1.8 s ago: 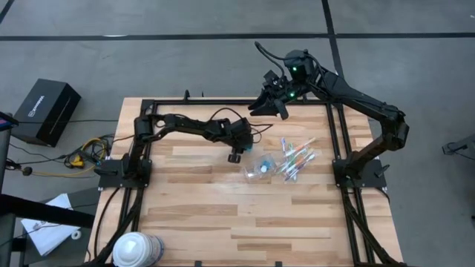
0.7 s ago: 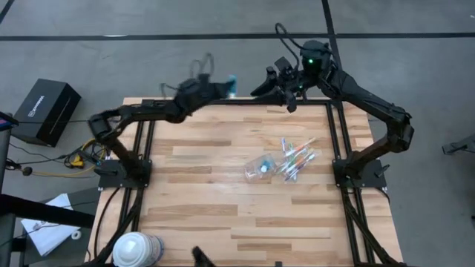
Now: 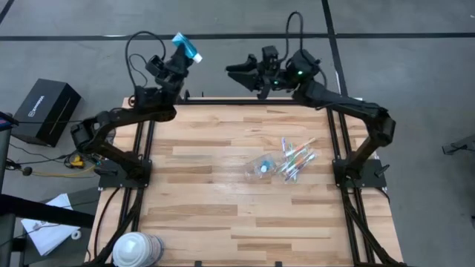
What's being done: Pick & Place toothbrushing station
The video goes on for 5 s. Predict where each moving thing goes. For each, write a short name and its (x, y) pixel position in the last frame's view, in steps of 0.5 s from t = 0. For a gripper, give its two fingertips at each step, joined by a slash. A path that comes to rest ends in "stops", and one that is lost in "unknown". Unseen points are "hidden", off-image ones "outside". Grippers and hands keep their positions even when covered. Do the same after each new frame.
blue toothpaste tube with white cap: (187, 47) (188, 48) (187, 47) (190, 49) (196, 51) (204, 55) (208, 59) (209, 64) (215, 65) (218, 69) (220, 71)
robot's left gripper: (184, 41)/(183, 43) (185, 42)/(183, 43) (186, 42)/(184, 44) (187, 43)/(185, 45) (192, 43)/(190, 44) (207, 48)/(205, 49) (210, 54)/(208, 55) (209, 56)/(206, 57) (216, 59)/(214, 60) (218, 62)/(215, 63) (215, 57)/(212, 58)
robot's right gripper: (228, 73)/(226, 69) (220, 69)/(218, 65) (220, 77)/(219, 71) (218, 69)/(217, 64) (216, 67)/(215, 62) (217, 77)/(214, 72) (221, 81)/(217, 76) (223, 79)/(220, 75) (225, 82)/(220, 78) (228, 84)/(223, 82) (232, 73)/(228, 70)

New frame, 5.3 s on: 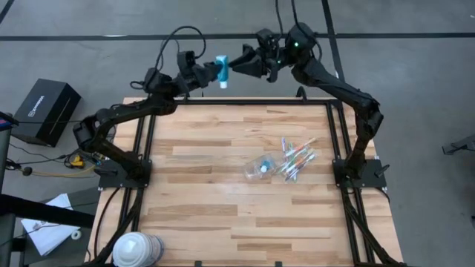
blue toothpaste tube with white cap: (223, 71) (224, 71) (225, 70) (223, 68) (227, 55) (232, 38) (229, 33) (225, 50) (224, 75) (222, 100) (227, 125)
robot's left gripper: (224, 64)/(222, 64) (227, 65)/(226, 66) (229, 66)/(227, 67) (226, 64)/(224, 65) (212, 51)/(208, 53) (219, 55)/(217, 58) (214, 48)/(212, 52) (213, 48)/(208, 54) (211, 45)/(206, 50) (208, 55)/(205, 60) (208, 71)/(207, 75)
robot's right gripper: (232, 69)/(228, 66) (227, 76)/(224, 73) (226, 75)/(224, 73) (224, 72)/(224, 71) (229, 58)/(228, 57) (236, 34)/(235, 33) (228, 35)/(228, 34) (226, 38)/(225, 36) (228, 40)/(227, 39) (221, 85)/(220, 84) (232, 130)/(232, 129)

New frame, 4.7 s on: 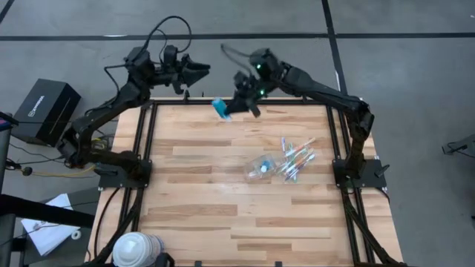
blue toothpaste tube with white cap: (222, 110) (230, 135) (232, 151) (221, 146) (216, 150) (216, 150) (216, 150) (216, 150) (217, 142) (219, 119) (222, 117)
robot's left gripper: (209, 66)/(208, 70) (212, 83)/(211, 86) (218, 99)/(218, 102) (218, 99)/(218, 102) (209, 130)/(209, 135) (208, 148)/(207, 155) (215, 143)/(213, 149) (215, 146)/(212, 152) (214, 146)/(212, 151) (219, 126)/(220, 127) (213, 117)/(213, 119)
robot's right gripper: (225, 113)/(225, 112) (233, 137)/(233, 137) (234, 153)/(234, 152) (227, 144)/(230, 141) (228, 148)/(230, 146) (228, 139)/(228, 136) (242, 124)/(241, 120) (242, 127)/(240, 123) (241, 126)/(239, 122) (241, 113)/(240, 109) (234, 103)/(233, 96)

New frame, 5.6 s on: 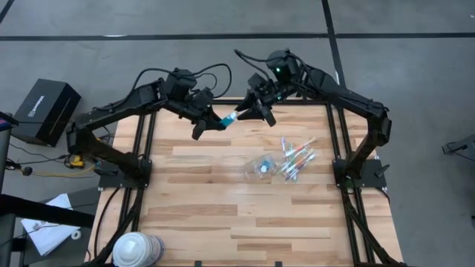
blue toothpaste tube with white cap: (228, 119) (230, 116) (233, 118) (234, 118) (234, 118) (234, 118) (234, 117) (234, 116) (234, 115) (239, 109) (253, 116)
robot's left gripper: (225, 125)/(225, 127) (226, 123)/(226, 125) (230, 124)/(230, 126) (230, 124)/(230, 126) (230, 123)/(230, 125) (230, 123)/(229, 124) (230, 123)/(229, 125) (230, 123)/(230, 124) (230, 121)/(229, 124) (228, 108)/(228, 114) (223, 95)/(223, 101)
robot's right gripper: (238, 118)/(235, 111) (238, 119)/(235, 112) (237, 120)/(235, 113) (237, 119)/(235, 114) (239, 122)/(237, 116) (239, 121)/(237, 116) (238, 120)/(236, 114) (238, 118)/(236, 115) (238, 115)/(237, 111) (243, 105)/(242, 102) (262, 115)/(261, 112)

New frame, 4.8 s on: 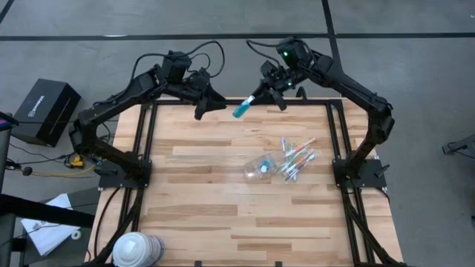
blue toothpaste tube with white cap: (243, 107) (266, 126) (264, 141) (269, 152) (266, 153) (267, 154) (264, 155) stops
robot's right gripper: (250, 104)/(249, 101) (269, 123)/(269, 120) (265, 137)/(265, 134) (271, 149)/(272, 147) (266, 151)/(267, 148) (266, 152)/(268, 149) (265, 151)/(267, 148) (264, 154)/(265, 152) (263, 154)/(264, 151) stops

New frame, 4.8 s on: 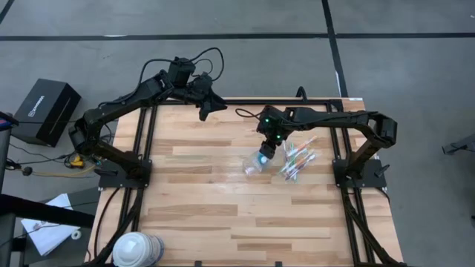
robot's left gripper: (226, 103)/(226, 107) (226, 103)/(226, 107) (230, 89)/(230, 95) (209, 61)/(209, 67) (193, 67)/(192, 73) (218, 88)/(219, 94) (223, 84)/(225, 90) (226, 87)/(226, 94) (222, 78)/(223, 83) stops
robot's right gripper: (261, 152)/(263, 148) (261, 152)/(263, 148) (251, 136)/(253, 132) (278, 92)/(278, 87) (291, 132)/(291, 126) (296, 144)/(300, 140) (300, 158)/(304, 160) (303, 155)/(308, 158) (306, 160)/(310, 163) (302, 164)/(306, 166) (300, 162)/(302, 163)

